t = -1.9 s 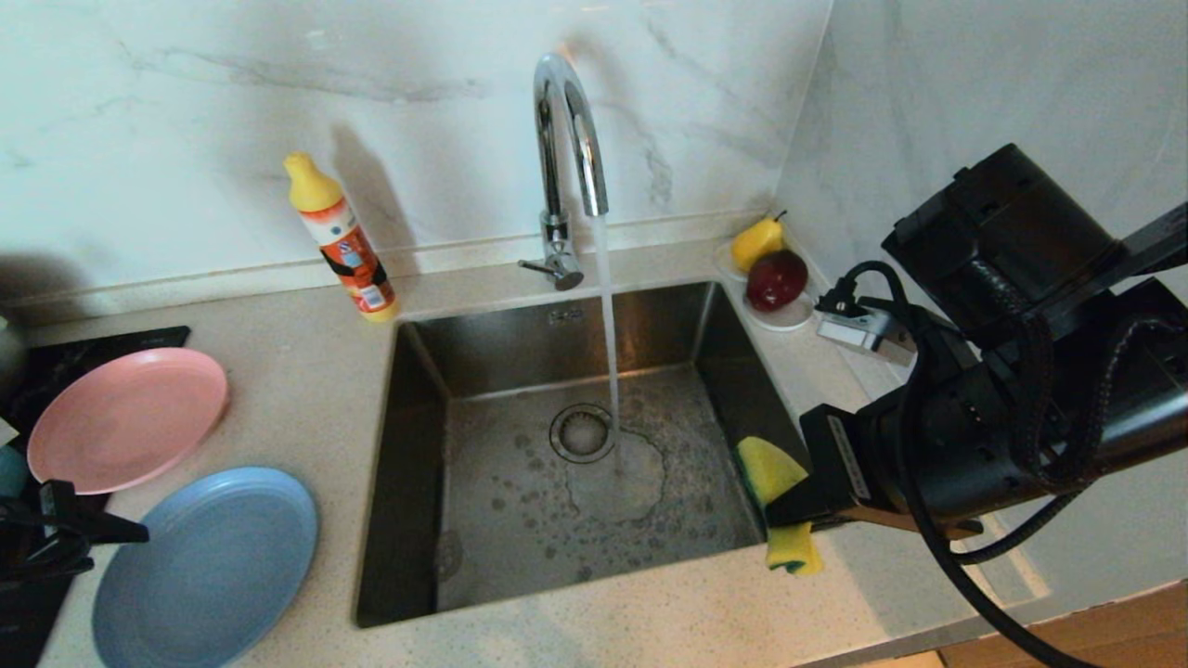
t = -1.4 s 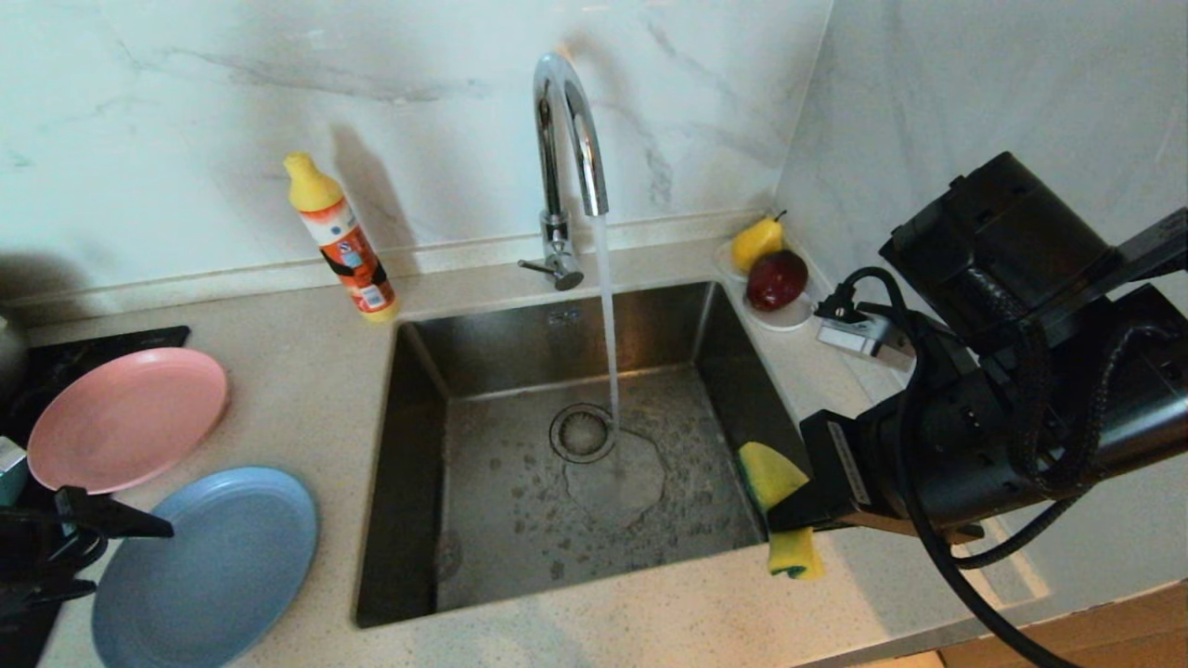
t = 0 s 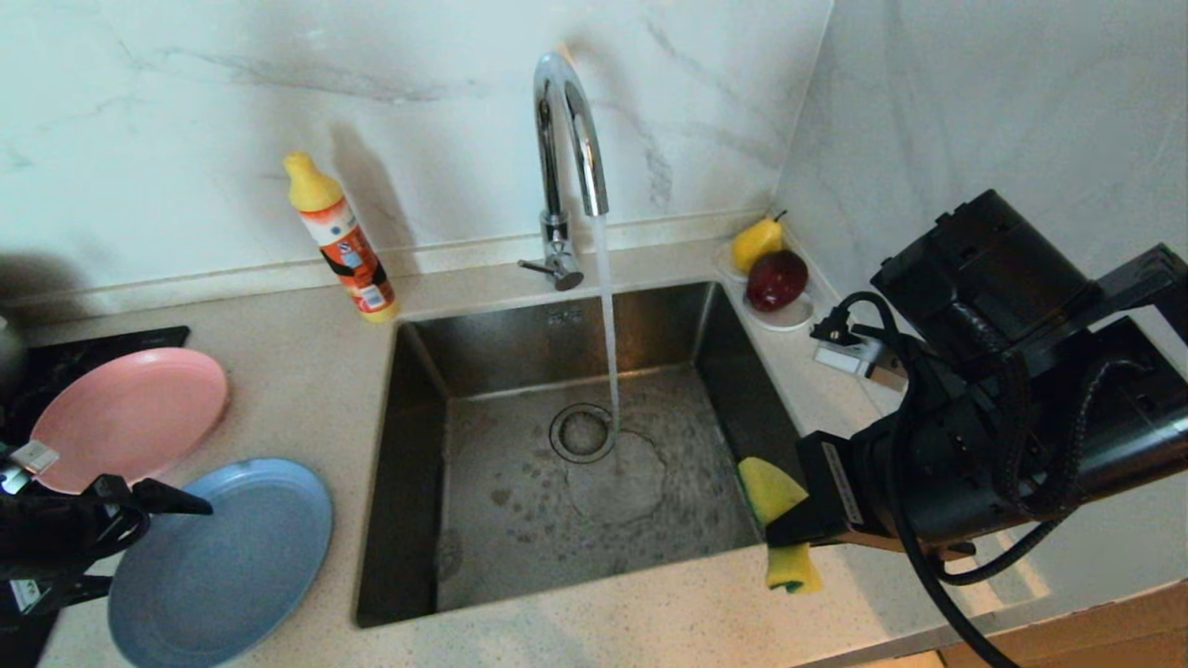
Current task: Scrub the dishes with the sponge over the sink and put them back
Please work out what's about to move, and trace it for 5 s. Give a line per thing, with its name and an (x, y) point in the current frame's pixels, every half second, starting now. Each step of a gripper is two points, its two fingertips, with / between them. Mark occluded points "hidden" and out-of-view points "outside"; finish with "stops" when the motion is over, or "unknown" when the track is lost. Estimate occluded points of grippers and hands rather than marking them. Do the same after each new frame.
blue plate: (221, 564) (244, 555) (257, 493) (272, 465) (302, 445) (422, 433) (527, 417) (599, 412) (627, 411) (597, 409) (512, 380)
pink plate: (128, 421) (128, 421) (112, 407) stops
robot's left gripper: (123, 586)/(204, 508) (147, 569)/(183, 536) (166, 544)/(168, 543) (159, 513)/(160, 512) (189, 481)/(190, 480) (311, 448)/(312, 448) (431, 424)/(432, 424) (514, 417)/(515, 416) (549, 406)/(549, 406) (523, 405)/(524, 404) (421, 376)/(422, 375)

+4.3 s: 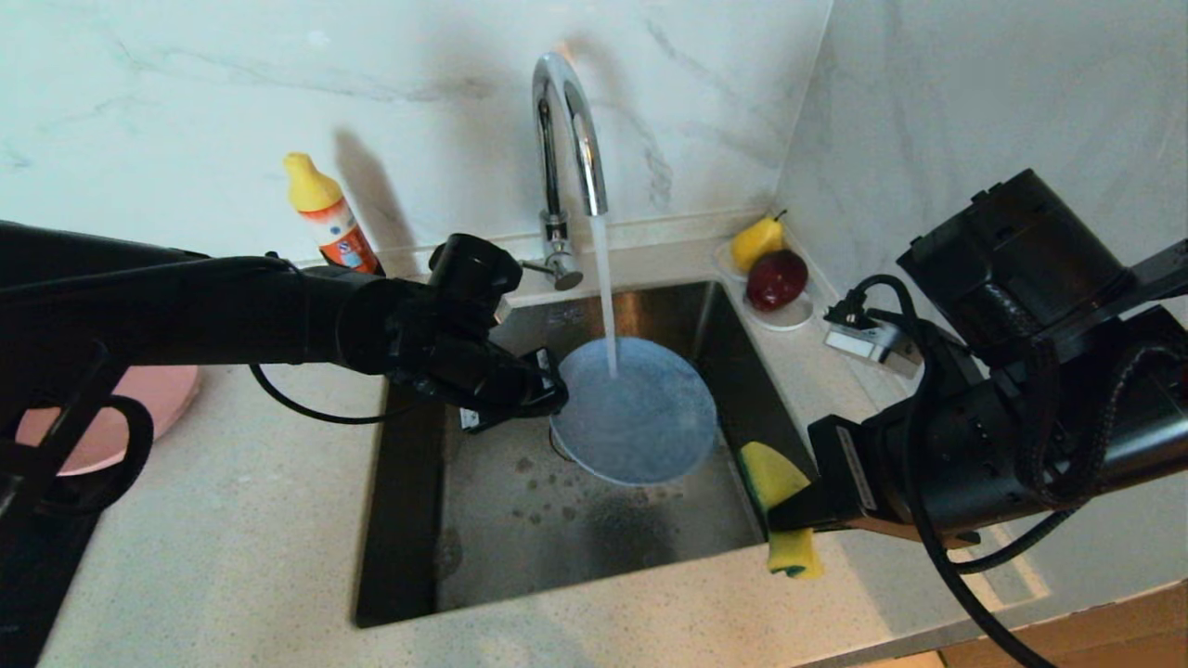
blue plate: (633, 410) (555, 405) (462, 351) (433, 331) (464, 400) (512, 469) (550, 522) (578, 522) (584, 535) stops
yellow and green sponge: (783, 510) (778, 516) (785, 525) (780, 529) (755, 529) (670, 547) (569, 603) (532, 642) (529, 645) (543, 621) (583, 577)
robot's left gripper: (548, 409)/(549, 409) (470, 396)/(471, 395) (360, 339)/(362, 339) (312, 290)/(313, 290) (354, 372)/(355, 371) (414, 444)/(415, 444) (437, 474)/(439, 474) (463, 461)/(464, 461) (471, 471)/(472, 472) stops
robot's right gripper: (780, 517)/(782, 518) (775, 524)/(777, 525) (780, 533)/(783, 534) (779, 537)/(781, 538) (754, 537)/(756, 537) (662, 545)/(664, 545) (560, 616)/(563, 616) outside/(536, 666) outside (541, 649)/(544, 649) (573, 578)/(575, 578)

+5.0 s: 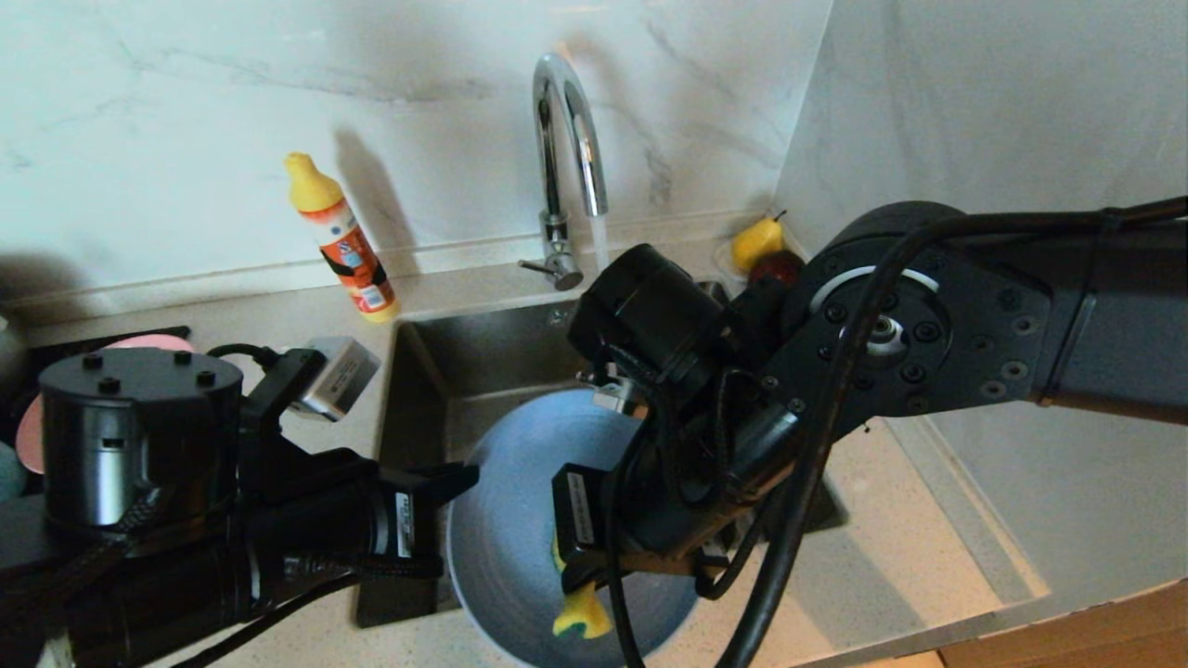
yellow and green sponge: (583, 577) (605, 521) (577, 527) (550, 565) (558, 584) (588, 553) (622, 505) (627, 507) (612, 554) (581, 560) (578, 515)
robot's left gripper: (468, 472)/(469, 472) (466, 480)/(467, 480) (473, 502)/(474, 502) (474, 490)/(475, 491) (474, 478)/(475, 479) (473, 470)/(474, 470) (472, 472)/(473, 472) (471, 465)/(472, 465) (469, 454)/(470, 454) (468, 459)/(469, 459) (468, 466)/(469, 466)
robot's right gripper: (573, 578)/(575, 578) (596, 527)/(598, 528) (572, 502)/(574, 502) (537, 564)/(539, 564) (560, 598)/(563, 598) (602, 566)/(604, 566) (631, 517)/(633, 518) (650, 511)/(652, 512) (625, 560)/(628, 560) (571, 573)/(573, 574) (560, 524)/(562, 524)

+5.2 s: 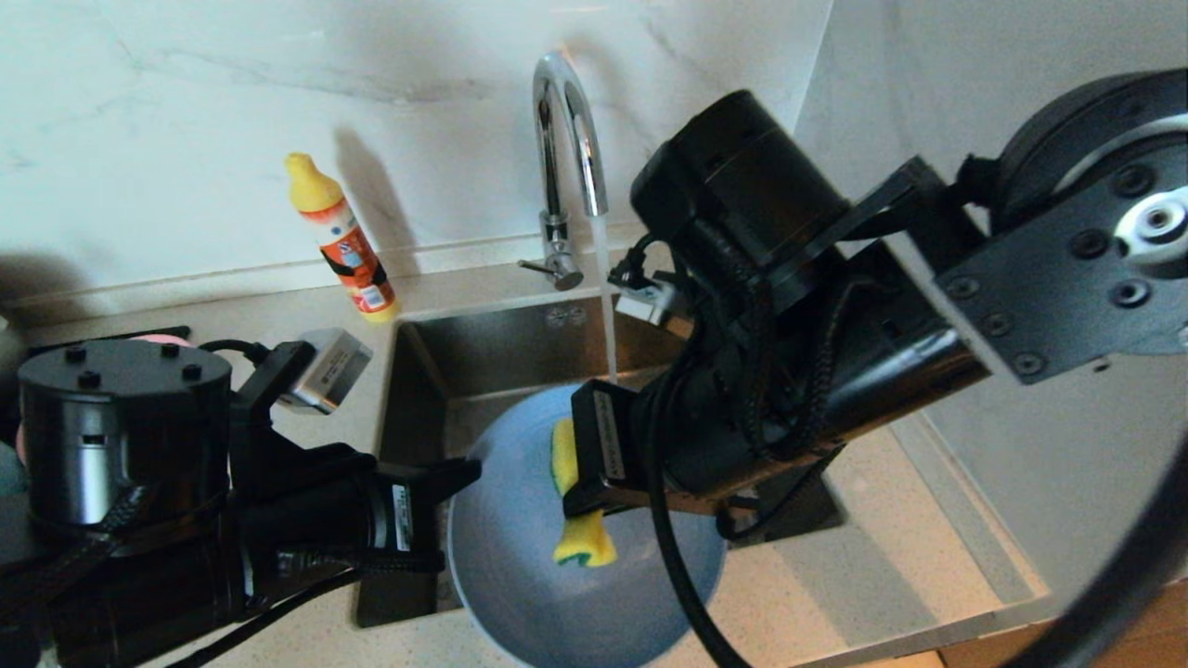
blue plate: (585, 529) (603, 482) (622, 434) (641, 412) (635, 412) (583, 413) (509, 379) (434, 344) (397, 358) (363, 376) (308, 393)
yellow and green sponge: (585, 492) (682, 457) (780, 423) (786, 453) (794, 478) (802, 486) (801, 487) (800, 488) (808, 495) (816, 501) (822, 507)
robot's left gripper: (469, 467)/(471, 467) (488, 451)/(489, 451) (524, 411)/(525, 411) (554, 390)/(554, 390) (559, 391)/(560, 391) (499, 387)/(500, 387) (384, 349)/(385, 349) (337, 300)/(339, 301) (326, 286)/(327, 287) (284, 334)/(286, 334) (189, 378)/(190, 378)
robot's right gripper: (575, 501)/(577, 501) (672, 420)/(674, 421) (774, 432)/(776, 433) (781, 467)/(783, 467) (789, 488)/(791, 489) (797, 498)/(799, 498) (795, 491)/(797, 492) (795, 498)/(797, 498) (793, 501)/(795, 501) (806, 503)/(808, 504) (819, 515)/(821, 516)

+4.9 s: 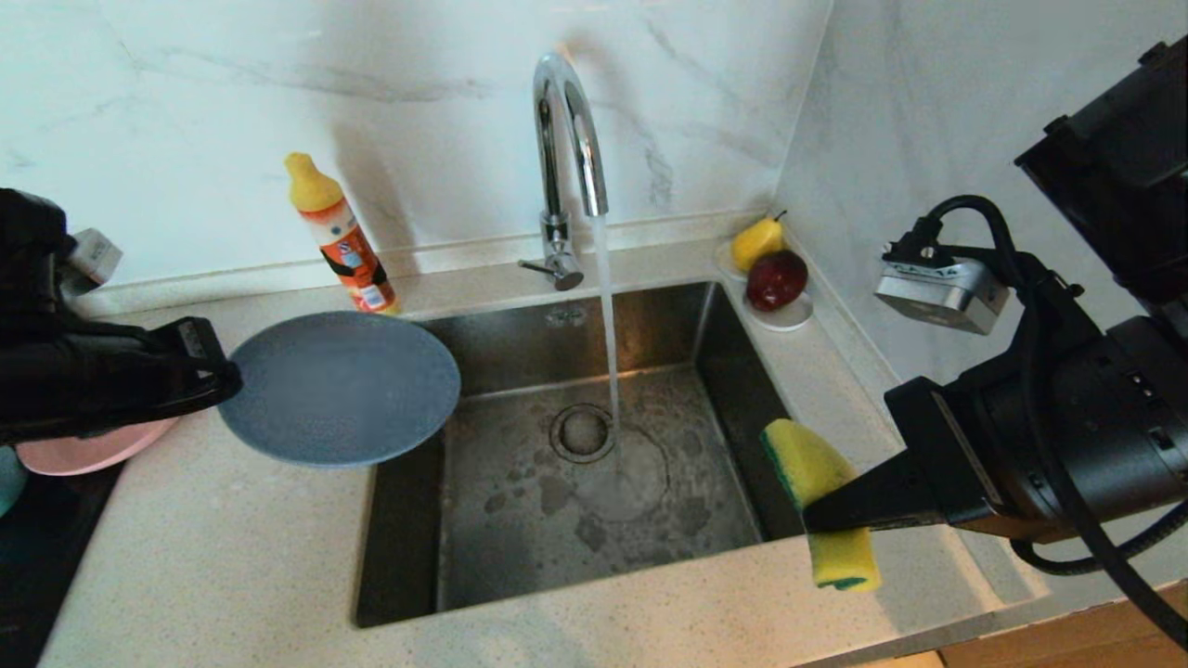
blue plate: (338, 390) (231, 407) (195, 463) (187, 480) (185, 484) (190, 499) stops
yellow and green sponge: (822, 507) (822, 506) (821, 505) (824, 507) (824, 510) (823, 515) (824, 510) (833, 510) (843, 509) (846, 510) (855, 512)
robot's left gripper: (226, 374)/(228, 373) (104, 411)/(106, 410) (61, 477)/(63, 476) (65, 500)/(67, 499) (61, 510)/(65, 508) (37, 514)/(101, 469) (108, 359)/(150, 339) (286, 252)/(287, 252) (30, 289)/(32, 289) outside outside
robot's right gripper: (818, 515)/(820, 516) (817, 516)/(819, 516) (816, 514)/(818, 514) (819, 515)/(821, 515) (819, 522)/(821, 522) (818, 524)/(820, 524) (819, 519)/(821, 520) (829, 519)/(831, 520) (838, 517)/(840, 518) stops

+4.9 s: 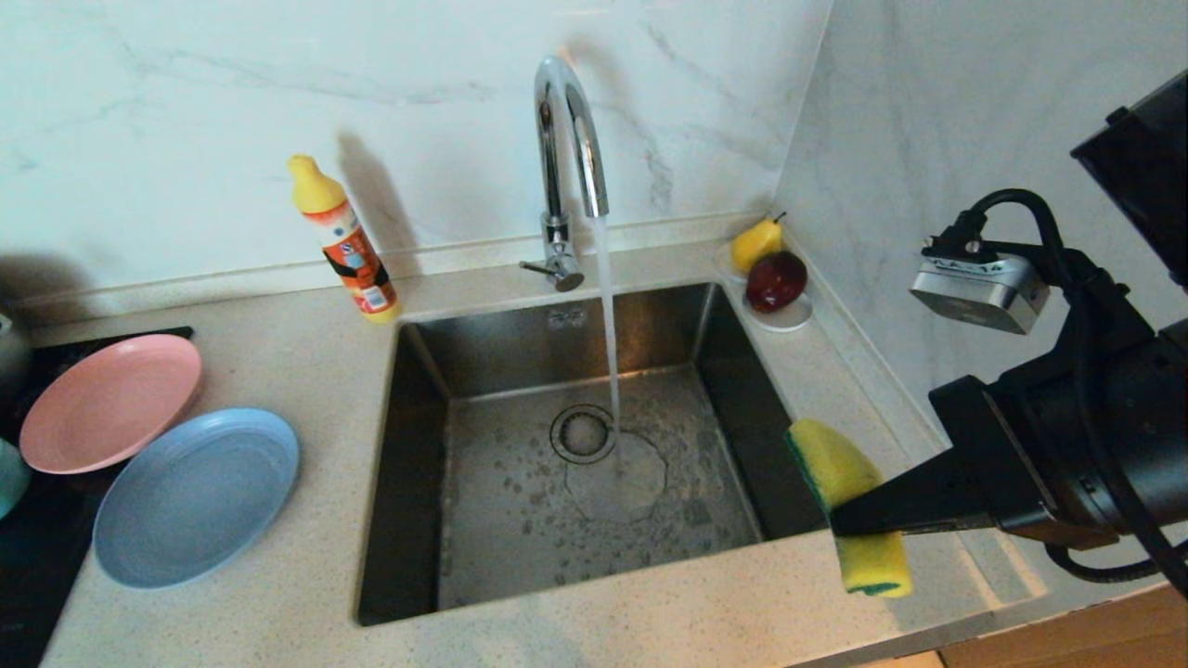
yellow and green sponge: (852, 508) (861, 521) (874, 537) (892, 556) (910, 575) (912, 580) (906, 567) (900, 541) (895, 516) stops
robot's right gripper: (845, 518)/(847, 518) (857, 527)/(859, 528) (865, 535)/(867, 535) (906, 549)/(908, 549) (909, 570)/(911, 569) (910, 578)/(913, 577) (900, 580)/(902, 579) (890, 556)/(892, 556) (885, 526)/(886, 526) (880, 504)/(882, 504) (880, 511)/(882, 511)

